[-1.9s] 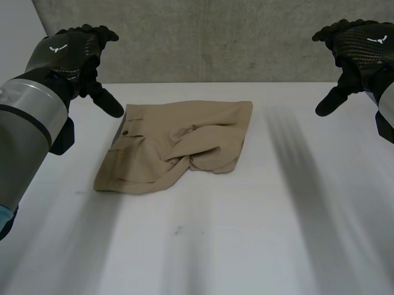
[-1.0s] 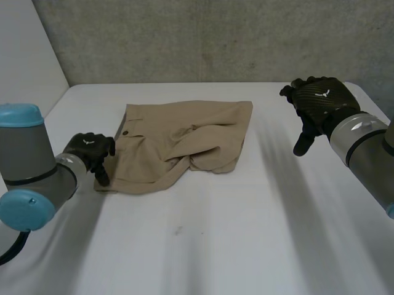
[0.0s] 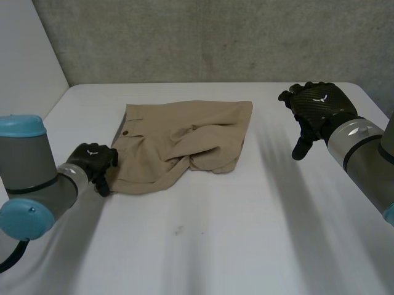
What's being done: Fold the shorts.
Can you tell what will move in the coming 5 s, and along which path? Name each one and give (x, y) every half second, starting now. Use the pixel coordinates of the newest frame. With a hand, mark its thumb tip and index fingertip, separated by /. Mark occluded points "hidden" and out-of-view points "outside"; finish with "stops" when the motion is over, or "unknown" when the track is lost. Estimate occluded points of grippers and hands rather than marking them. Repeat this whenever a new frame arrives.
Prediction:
khaki shorts: (174, 143) (171, 132) (168, 120) (197, 146) (212, 160) (213, 158) (216, 157) (219, 151) (220, 154) (219, 171) (222, 170)
left robot hand: (106, 194)/(115, 164) (109, 122)/(116, 99) (113, 49)/(117, 34) (195, 102)/(210, 68) (196, 157)/(207, 114) (178, 194)/(181, 157) (193, 203)/(196, 179) (195, 166)/(200, 149) (176, 120)/(181, 104) (136, 87)/(139, 71) (148, 102)/(154, 66)
right robot hand: (295, 157)/(280, 98) (297, 155)/(282, 96) (299, 153)/(284, 94) (318, 134)/(307, 71) (307, 161)/(278, 109) (287, 178)/(253, 145) (287, 162)/(269, 141) (289, 154)/(279, 136) (297, 140)/(287, 123) (316, 107)/(308, 91) (312, 119)/(300, 88)

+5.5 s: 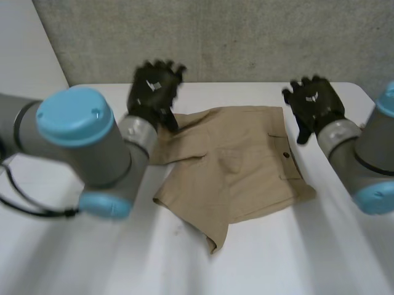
khaki shorts: (226, 165) (225, 165) (225, 165) (224, 165) (223, 168) (222, 169) (221, 170) (221, 169) (222, 168) (214, 149) (214, 167)
left robot hand: (175, 128)/(183, 69) (166, 154)/(174, 107) (158, 179)/(164, 144) (150, 205)/(154, 182) (159, 239)/(170, 208) (150, 224)/(158, 198) (149, 242)/(159, 206) (149, 242)/(159, 208) (149, 227)/(157, 202) (133, 164)/(138, 144) (125, 148)/(129, 128)
right robot hand: (301, 142)/(285, 93) (305, 157)/(292, 119) (308, 172)/(299, 146) (312, 187)/(306, 173) (313, 188)/(306, 173) (312, 184)/(305, 169) (309, 187)/(301, 171) (307, 190)/(299, 174) (306, 190)/(299, 176) (324, 152)/(317, 136) (334, 143)/(325, 127)

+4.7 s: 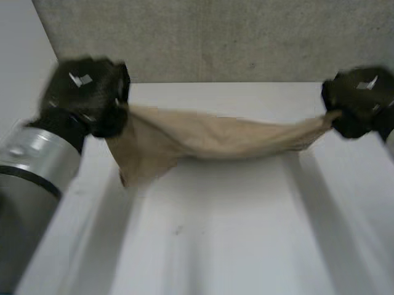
khaki shorts: (209, 136) (217, 187) (230, 178) (231, 167) (233, 171) (249, 173) (266, 175) (266, 183) (229, 192) (230, 194) (231, 196)
left robot hand: (121, 126)/(125, 107) (128, 162)/(132, 143) (165, 141)/(169, 125) (171, 133)/(177, 117) (171, 113)/(180, 58) (164, 146)/(174, 89) (157, 178)/(167, 119) (155, 169)/(165, 107) (167, 143)/(177, 76) (188, 192)/(193, 132) (205, 231)/(206, 176)
right robot hand: (337, 127)/(329, 110) (332, 154)/(323, 139) (324, 159)/(318, 144) (312, 151)/(303, 128) (321, 118)/(320, 63) (340, 150)/(338, 115) (359, 182)/(356, 166) (323, 153)/(304, 127) (246, 192)/(208, 138) (259, 201)/(231, 152) (270, 208)/(250, 164)

